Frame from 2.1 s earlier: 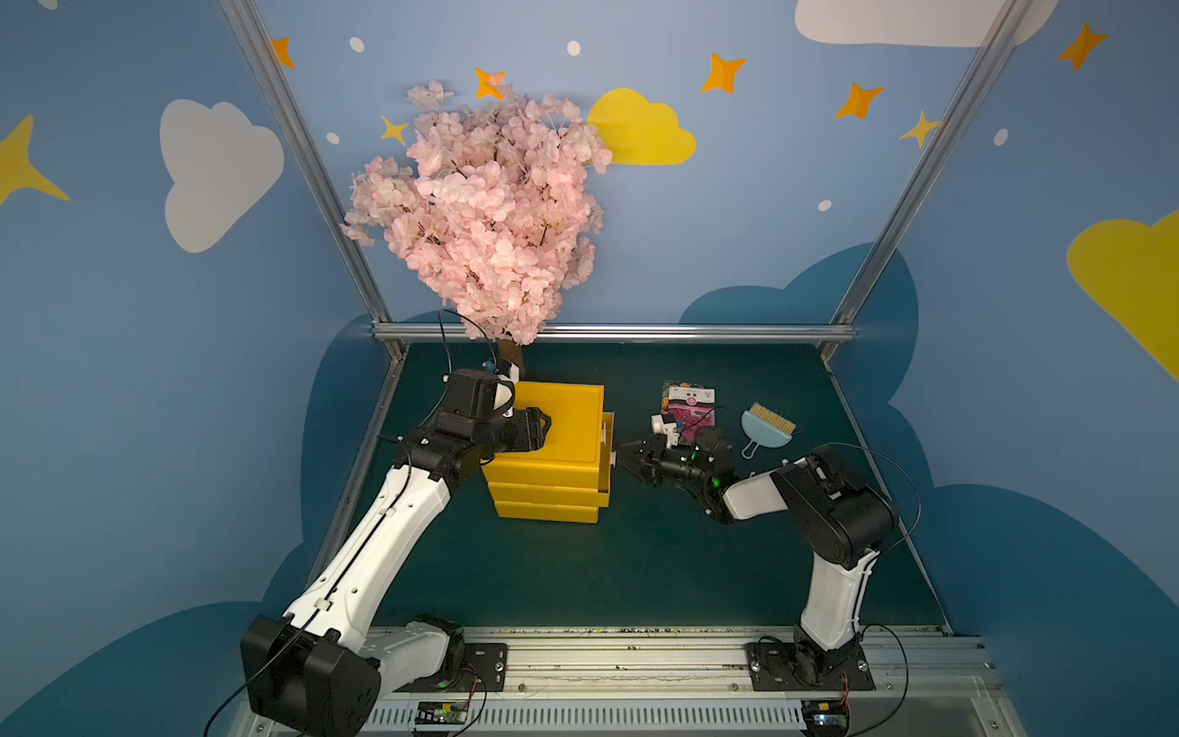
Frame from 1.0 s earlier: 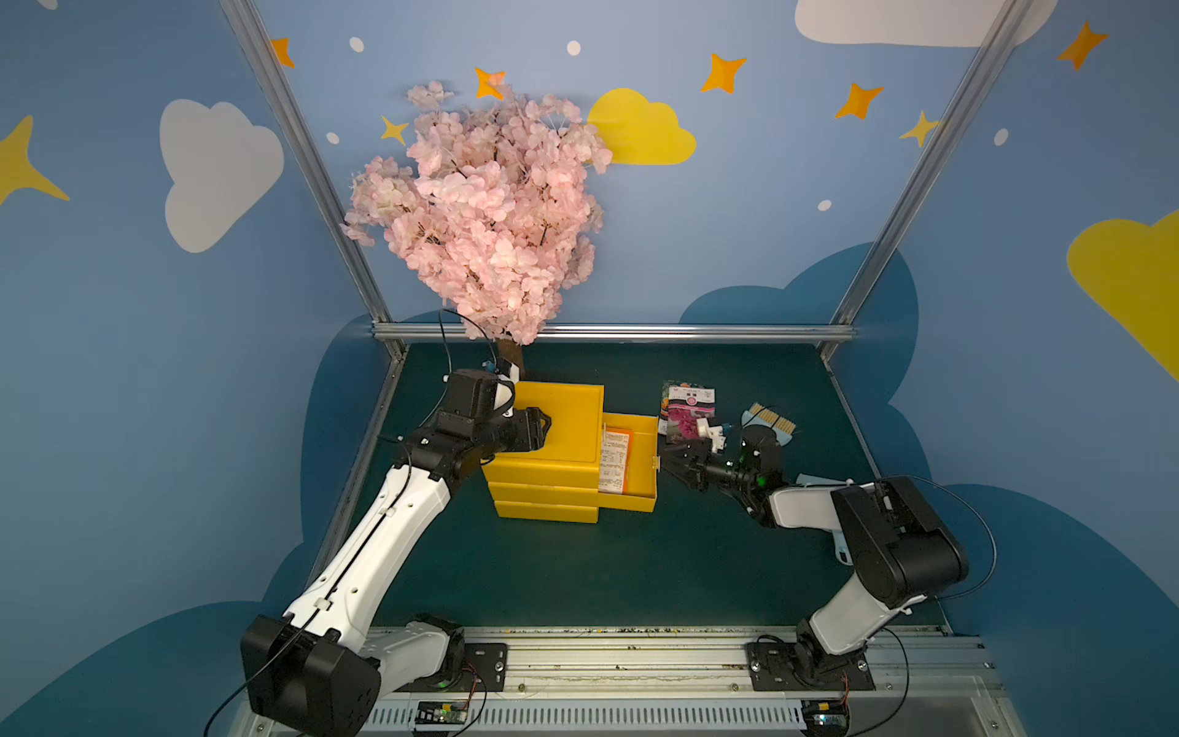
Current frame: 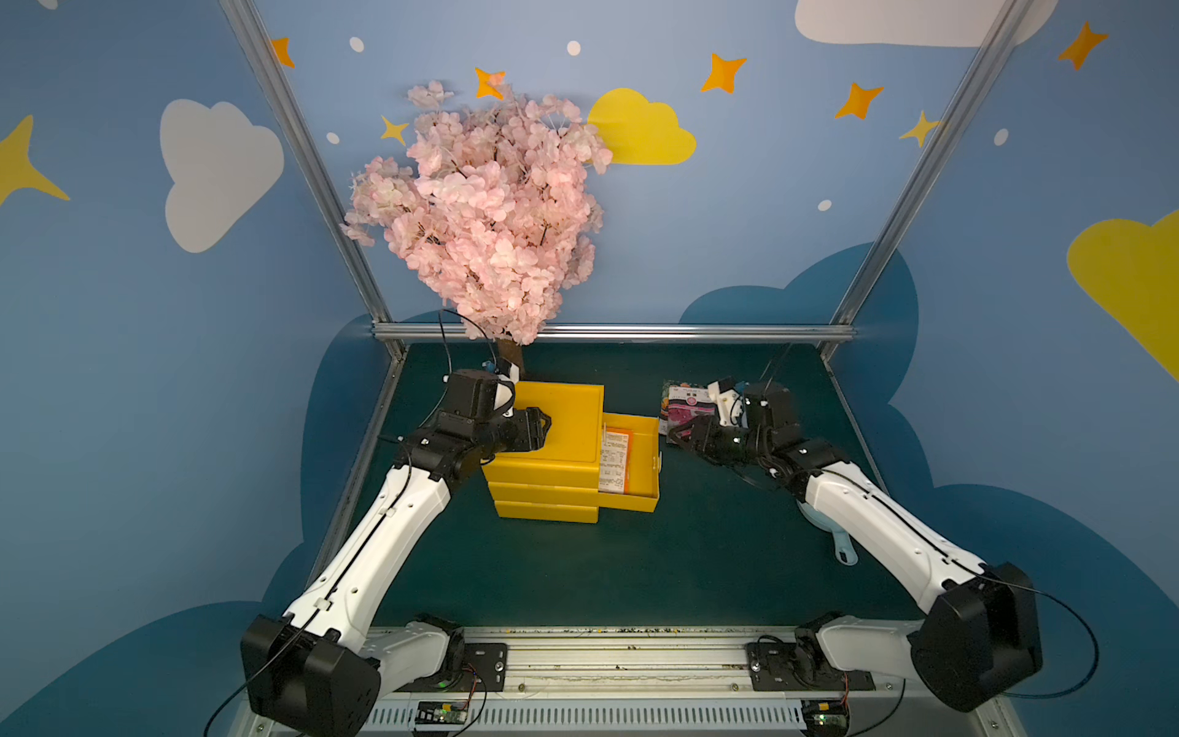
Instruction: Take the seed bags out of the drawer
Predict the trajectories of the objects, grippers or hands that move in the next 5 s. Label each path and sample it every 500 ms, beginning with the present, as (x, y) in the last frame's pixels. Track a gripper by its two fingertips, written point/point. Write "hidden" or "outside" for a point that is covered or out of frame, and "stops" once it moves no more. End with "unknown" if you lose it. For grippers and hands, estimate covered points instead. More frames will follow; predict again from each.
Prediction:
orange seed bag with white label: (606, 459) (606, 459) (606, 459) (606, 459) (604, 459) (608, 456) (625, 453) (649, 437) (682, 415) (725, 397) (700, 419)
right gripper: (669, 440)/(669, 431) (624, 459)/(624, 450) (618, 458)/(618, 448) (616, 458)/(616, 447) (614, 457)/(614, 449) (619, 451)/(619, 445) (636, 442)/(636, 437) (664, 428)/(664, 422) (700, 407)/(700, 402) (738, 390)/(738, 384) (716, 405)/(716, 399)

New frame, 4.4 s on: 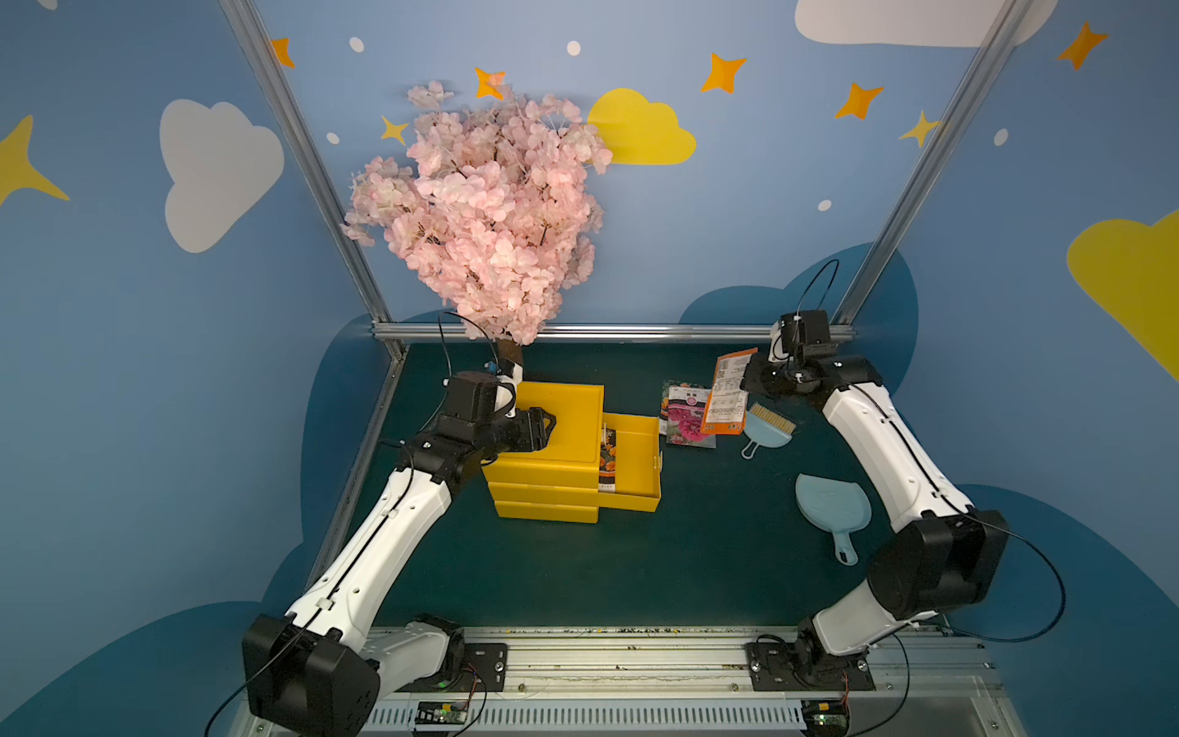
orange seed bag with white label: (730, 392) (705, 414) (691, 430) stops
right gripper: (742, 387)/(742, 381) (721, 402)/(721, 396) (698, 410)/(698, 404) (674, 409)/(674, 400) (643, 425)/(643, 414) (606, 451)/(606, 440) stops

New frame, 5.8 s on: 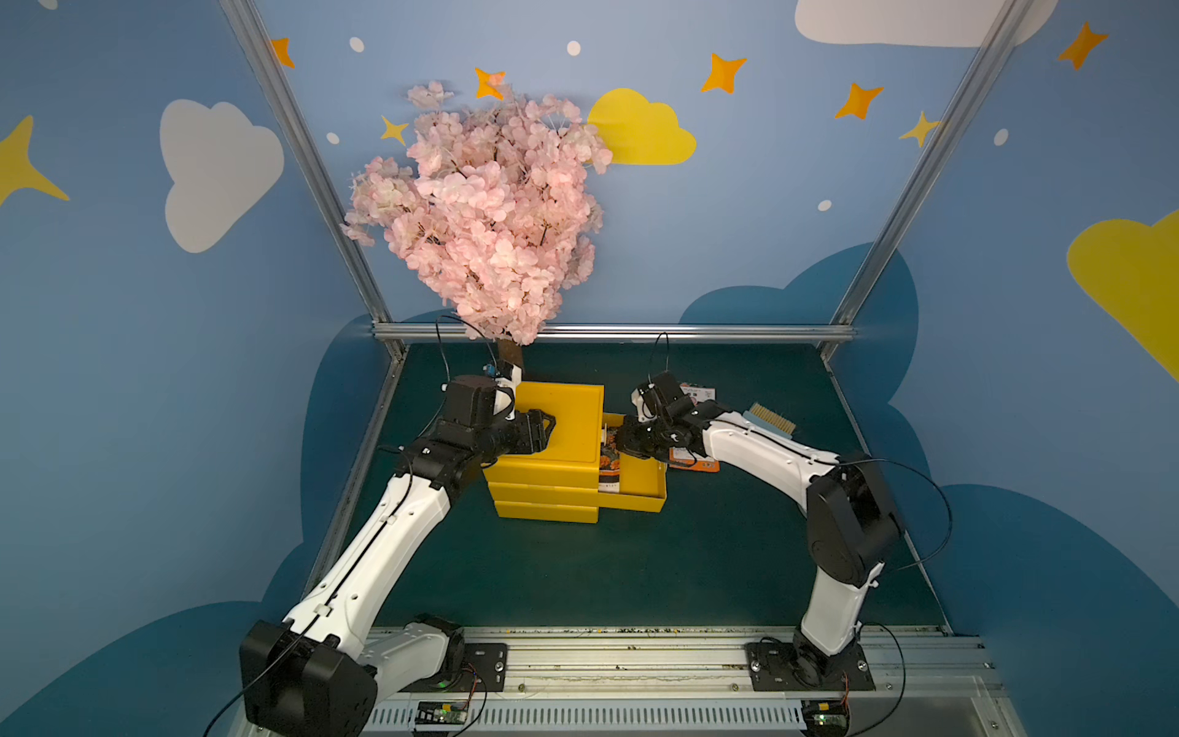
yellow middle drawer: (613, 461) (613, 461) (613, 461) (613, 461) (613, 461) (613, 461) (613, 461) (612, 461) (602, 461) (561, 459) (551, 459)
seed bag with orange flowers: (599, 459) (615, 455) (663, 440) (698, 429) (702, 442) (695, 451) stops
right gripper: (613, 444)/(613, 439) (634, 431)/(634, 426) (680, 414)/(680, 409) (719, 405)/(719, 399) (720, 416)/(720, 411) (717, 429)/(717, 422) (724, 439)/(722, 426) (674, 465)/(674, 457) (656, 468)/(656, 461) (616, 466)/(616, 459) (605, 468)/(605, 460)

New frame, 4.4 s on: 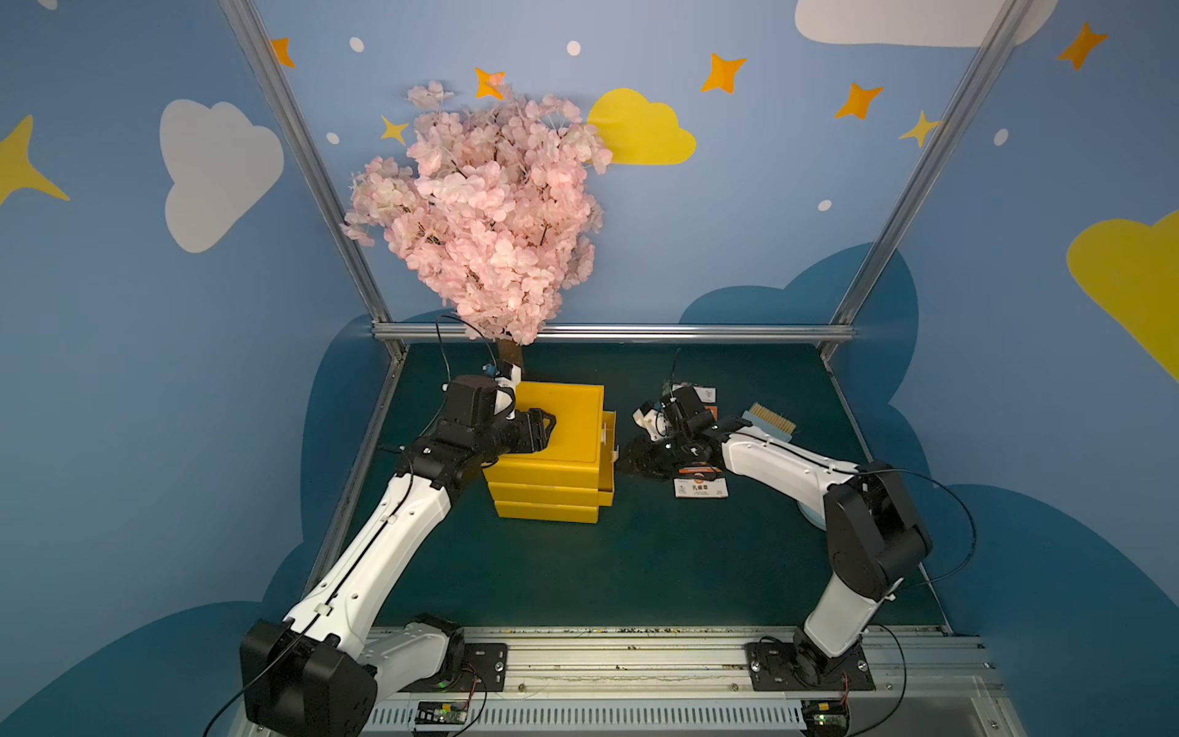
yellow bottom drawer: (551, 474) (551, 474) (551, 474) (551, 474) (551, 474) (551, 474) (557, 474) (588, 475) (609, 476) (622, 478) (625, 479)
right gripper: (617, 466)/(617, 459) (606, 468)/(606, 460) (611, 470)/(611, 462) (609, 474)/(609, 464) (605, 473)/(605, 461) (601, 472)/(601, 463) (609, 474)/(609, 466) (640, 474)/(640, 466) (661, 474)/(661, 466) (673, 473)/(673, 465) (659, 462)/(659, 451)

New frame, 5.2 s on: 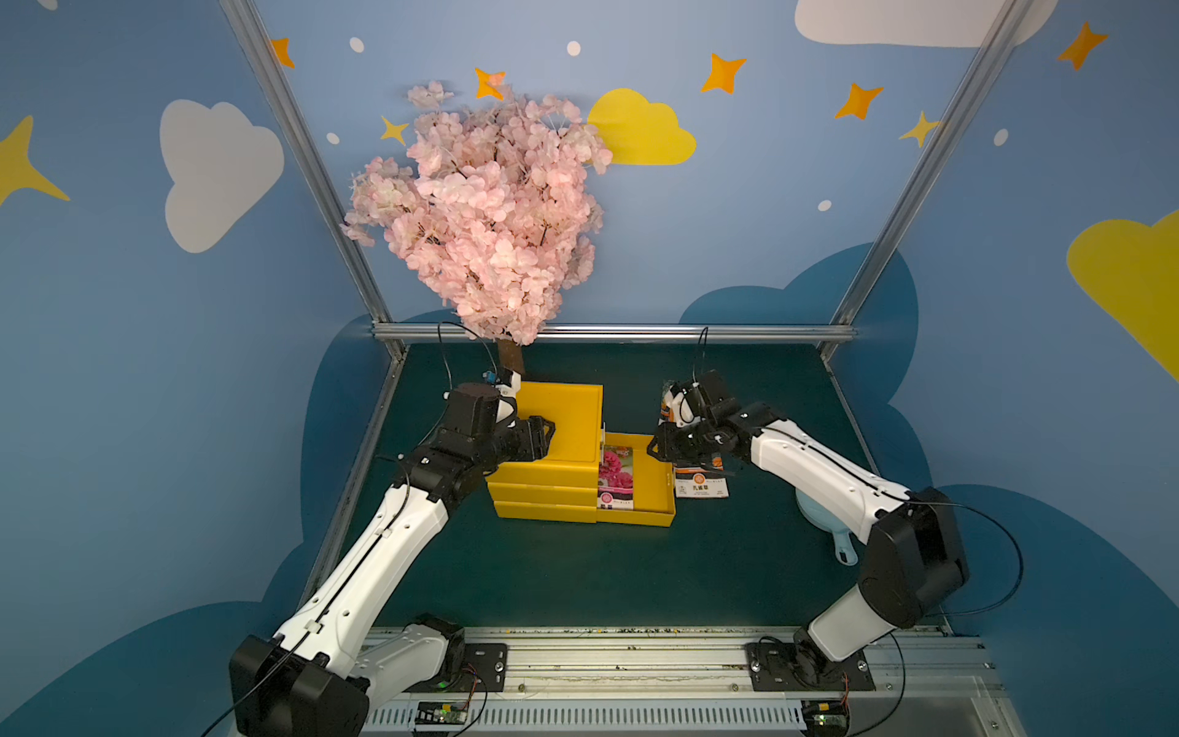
seed bag with pink flowers: (610, 477) (610, 477) (609, 476) (607, 475) (613, 472) (636, 469) stops
right gripper: (648, 455)/(648, 444) (623, 474)/(623, 462) (624, 470)/(624, 461) (625, 467)/(625, 460) (633, 461)/(633, 455) (653, 455)/(653, 449) (658, 460)/(658, 453) (654, 467)/(652, 457) (648, 475)/(644, 464) (640, 479)/(637, 468) (636, 480)/(633, 469)

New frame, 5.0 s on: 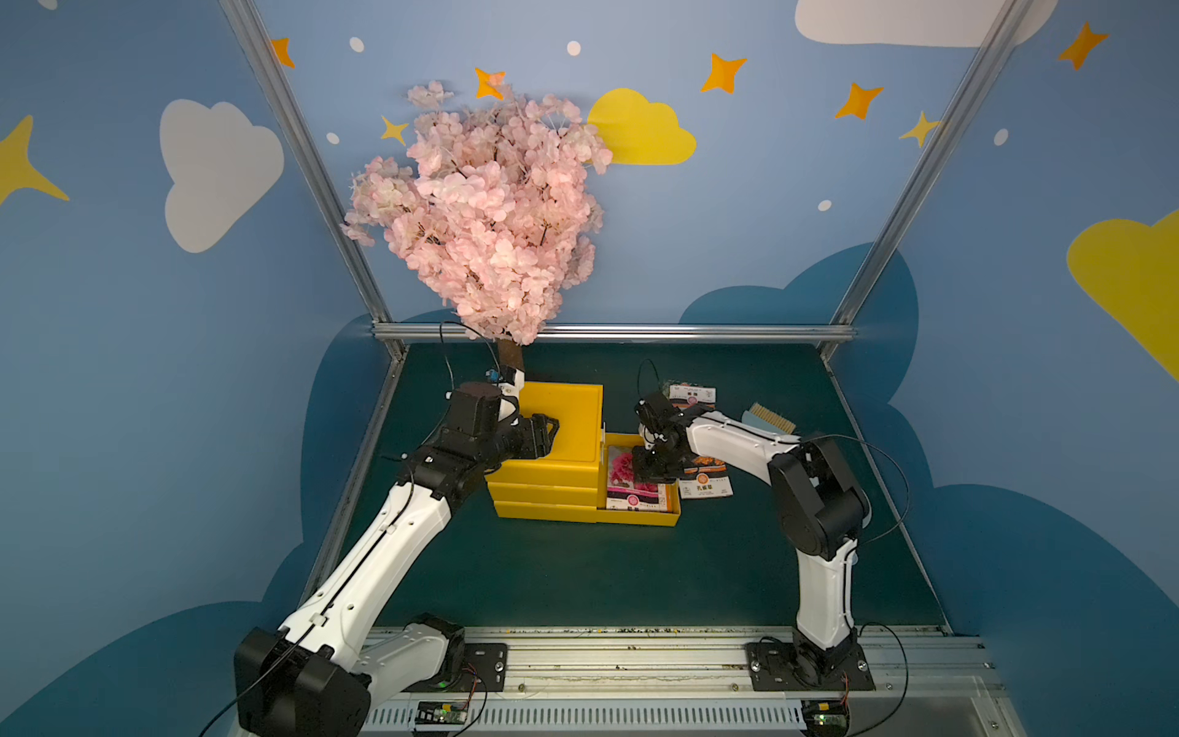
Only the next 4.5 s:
seed bag with pink flowers: (636, 477) (626, 477) (626, 477) (626, 477) (626, 477) (626, 477) (626, 477) (623, 477) (615, 477) (612, 474)

